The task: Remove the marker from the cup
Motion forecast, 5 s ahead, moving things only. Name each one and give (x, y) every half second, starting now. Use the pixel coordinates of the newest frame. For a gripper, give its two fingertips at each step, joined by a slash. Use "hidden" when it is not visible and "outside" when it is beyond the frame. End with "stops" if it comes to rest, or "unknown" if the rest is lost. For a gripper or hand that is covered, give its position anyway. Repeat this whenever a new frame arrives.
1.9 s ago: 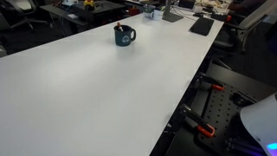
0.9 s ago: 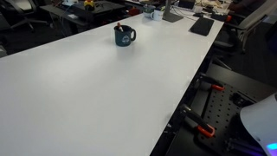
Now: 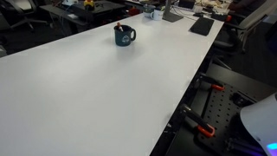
gripper: outside outside (136, 0)/outside (136, 3)/(124, 3) (136, 3)/(125, 3) (129, 5)/(120, 6) (129, 6)/(121, 6) (128, 7)/(121, 7) (126, 10)/(121, 10) stops

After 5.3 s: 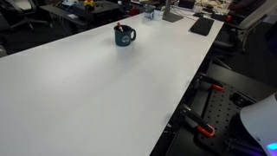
gripper: (127, 12)/(122, 11) (128, 13)/(123, 13) (129, 14)/(123, 13) (129, 15)/(123, 14) (125, 17)/(120, 17) (126, 17)/(121, 17) (128, 18)/(124, 18) (126, 16)/(123, 16) (127, 17)/(123, 17) (126, 18)/(125, 19) (125, 20)/(126, 21)

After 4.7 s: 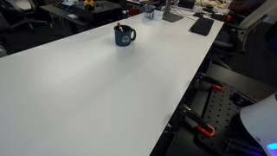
gripper: (126, 19)/(126, 20) (125, 20)/(125, 21) (126, 21)/(128, 22) (125, 19)/(130, 20) (116, 18)/(123, 19) (116, 18)/(123, 20) (116, 22)/(123, 23) (117, 25)/(124, 25) (120, 28)/(123, 28) (121, 26)/(122, 26) (121, 25)/(122, 25)

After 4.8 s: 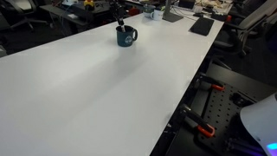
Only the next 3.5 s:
white marker with orange cap: (124, 31) (121, 23) (118, 15) (120, 6) (128, 5) (131, 14) (134, 24) (135, 29)
gripper: (121, 26)/(122, 26) (118, 20)/(120, 20) (114, 7)/(115, 7) outside outside (133, 5)/(133, 6) (134, 23)/(135, 23) (134, 25)/(135, 26)

